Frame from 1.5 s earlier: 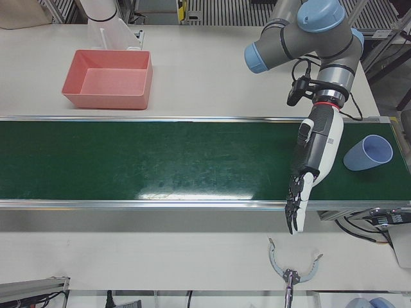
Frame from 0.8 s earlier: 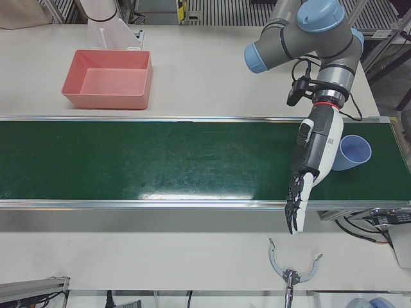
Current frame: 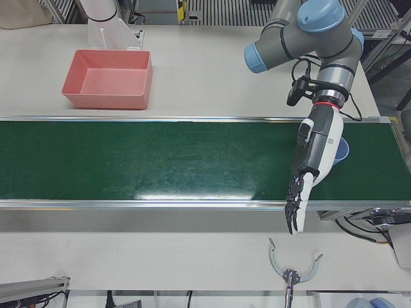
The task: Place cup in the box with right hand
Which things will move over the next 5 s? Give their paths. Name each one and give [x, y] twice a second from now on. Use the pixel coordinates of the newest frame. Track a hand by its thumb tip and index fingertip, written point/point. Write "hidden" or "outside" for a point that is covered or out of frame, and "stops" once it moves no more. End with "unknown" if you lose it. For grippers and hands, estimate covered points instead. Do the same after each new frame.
blue plastic cup: [328, 152] [315, 152] [301, 151] [288, 151] [275, 151] [262, 151] [249, 151] [236, 151] [222, 151] [209, 150] [195, 150]

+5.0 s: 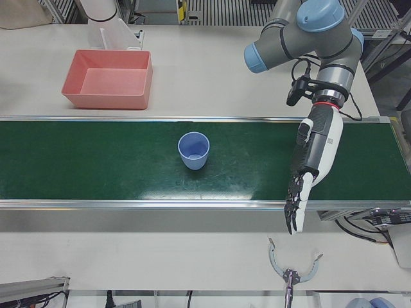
blue plastic cup: [194, 150] [180, 150] [166, 150] [152, 150] [138, 150] [124, 150] [111, 150] [97, 150] [84, 150] [71, 150] [57, 150]

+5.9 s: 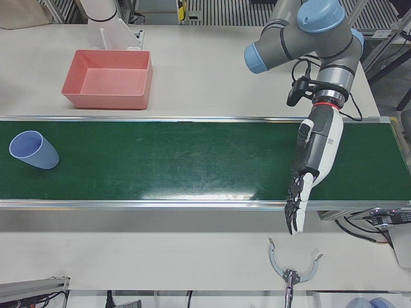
blue plastic cup: [34, 150] [22, 150] [11, 150] [3, 151] hidden hidden hidden hidden hidden hidden hidden

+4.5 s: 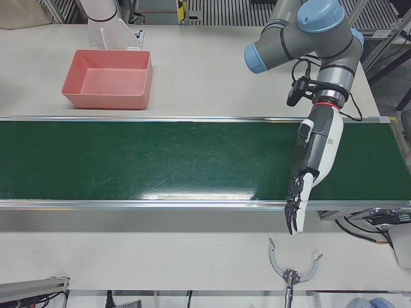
blue plastic cup: hidden hidden hidden hidden hidden hidden hidden [18, 52] [52, 50] [63, 50] [62, 42]
left robot hand: outside outside outside outside outside outside outside outside [39, 32]/[58, 46] [54, 31]/[72, 51] [59, 20]/[73, 51]

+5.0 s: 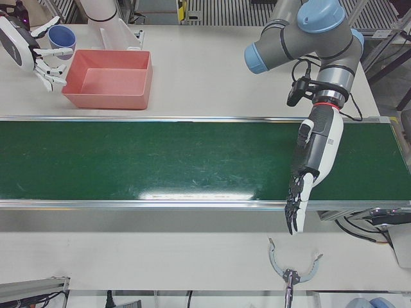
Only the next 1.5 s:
blue plastic cup: [62, 42] [82, 71] [97, 79] [105, 81]
left robot hand: [59, 19]/[73, 51] [50, 13]/[65, 50] outside outside

